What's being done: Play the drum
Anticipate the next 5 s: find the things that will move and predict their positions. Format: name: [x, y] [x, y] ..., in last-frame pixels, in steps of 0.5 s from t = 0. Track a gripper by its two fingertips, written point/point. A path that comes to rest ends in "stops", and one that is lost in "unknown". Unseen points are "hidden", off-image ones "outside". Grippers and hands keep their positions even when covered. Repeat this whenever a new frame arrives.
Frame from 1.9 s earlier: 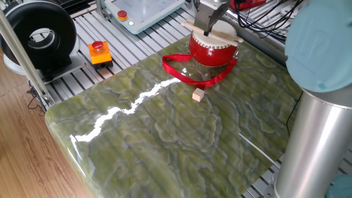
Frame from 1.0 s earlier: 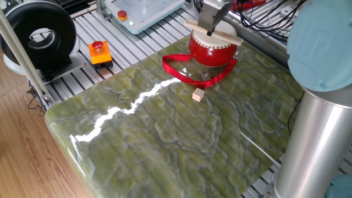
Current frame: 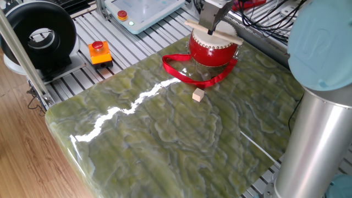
gripper: [209, 33]/[210, 32] [210, 33]/[211, 32] [210, 33]/[211, 32] [210, 33]/[211, 32] [211, 33]/[212, 32] [211, 33]/[213, 31] [210, 33]/[213, 30] [209, 33]/[212, 30] [208, 32]/[215, 25] [202, 31]/[206, 29] [199, 41]/[204, 38]

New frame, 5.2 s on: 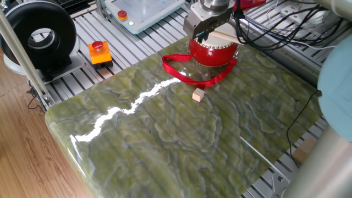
gripper: [202, 39]/[203, 38] [201, 39]/[203, 38] [200, 40]/[202, 40] [203, 41]/[205, 40] [192, 50]/[194, 49] [185, 68]/[187, 67] [191, 73]/[192, 72] [187, 68]/[188, 67] [189, 65]/[190, 64] [185, 69]/[187, 68] [179, 79]/[181, 78]

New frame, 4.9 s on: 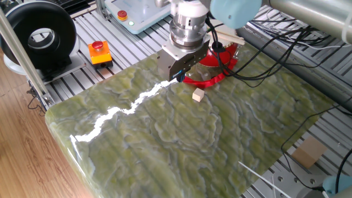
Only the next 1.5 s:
gripper: [179, 79]/[181, 78] [176, 78]/[177, 77] [181, 74]/[182, 73] [187, 65]/[189, 64]

